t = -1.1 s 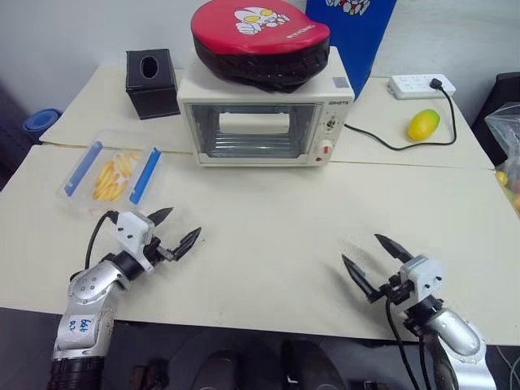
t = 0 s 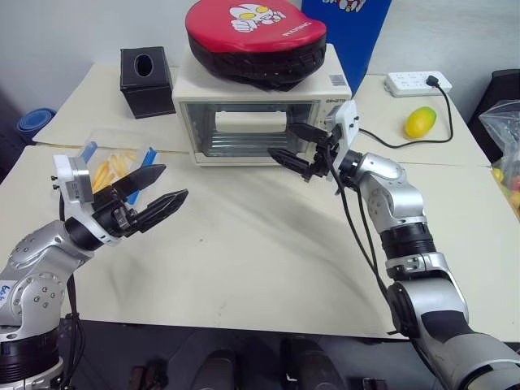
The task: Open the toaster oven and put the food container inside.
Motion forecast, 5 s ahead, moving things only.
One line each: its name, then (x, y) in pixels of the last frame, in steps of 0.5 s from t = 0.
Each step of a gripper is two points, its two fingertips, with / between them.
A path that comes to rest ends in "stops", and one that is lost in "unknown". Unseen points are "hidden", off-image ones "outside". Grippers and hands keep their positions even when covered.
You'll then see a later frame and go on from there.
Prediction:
clear food container with blue clips: (113, 175) (113, 175) (113, 175) (113, 175) (108, 176) (122, 171) (115, 175) (120, 177) (161, 171) (226, 174) (256, 172)
glass toaster oven door: (250, 132) (252, 149) (253, 170) (255, 190) (252, 190) (262, 192) (255, 192) stops
left gripper: (166, 166)/(188, 191) (178, 177)/(194, 195) (194, 187)/(203, 197) (210, 197)/(211, 200) (129, 228)/(145, 229) (30, 256)/(59, 241) (82, 192)/(92, 193) (94, 195)/(97, 198) (132, 181)/(134, 184) (187, 164)/(189, 168) (221, 160)/(223, 164)
right gripper: (288, 126)/(267, 150) (302, 153)/(280, 180) (322, 188)/(301, 216) (341, 223)/(323, 253) (325, 180)/(306, 218) (304, 178)/(286, 220) (306, 181)/(288, 221) (302, 184)/(285, 223) (311, 192)/(292, 230) (323, 203)/(302, 238) (321, 205)/(304, 233)

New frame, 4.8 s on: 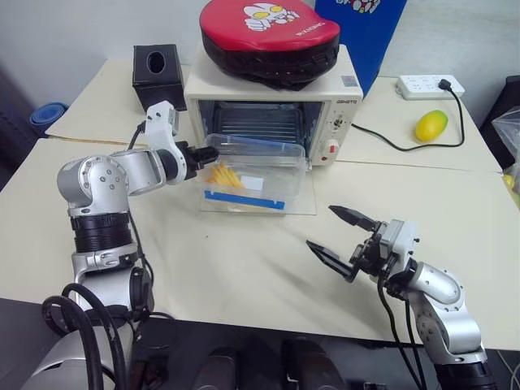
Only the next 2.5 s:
clear food container with blue clips: (253, 173) (259, 170) (265, 167) (250, 135) (245, 131) (244, 132)
glass toaster oven door: (258, 190) (257, 190) (256, 190) (252, 189) (248, 190) (246, 186)
left gripper: (216, 149)/(218, 154) (229, 175)/(231, 179) (242, 201)/(244, 203) (227, 161)/(228, 165) (180, 178)/(189, 193) (165, 176)/(176, 207)
right gripper: (328, 206)/(306, 241) (310, 202)/(299, 221) (292, 198)/(292, 201) (285, 159)/(284, 161) (321, 181)/(321, 183) (295, 196)/(295, 199)

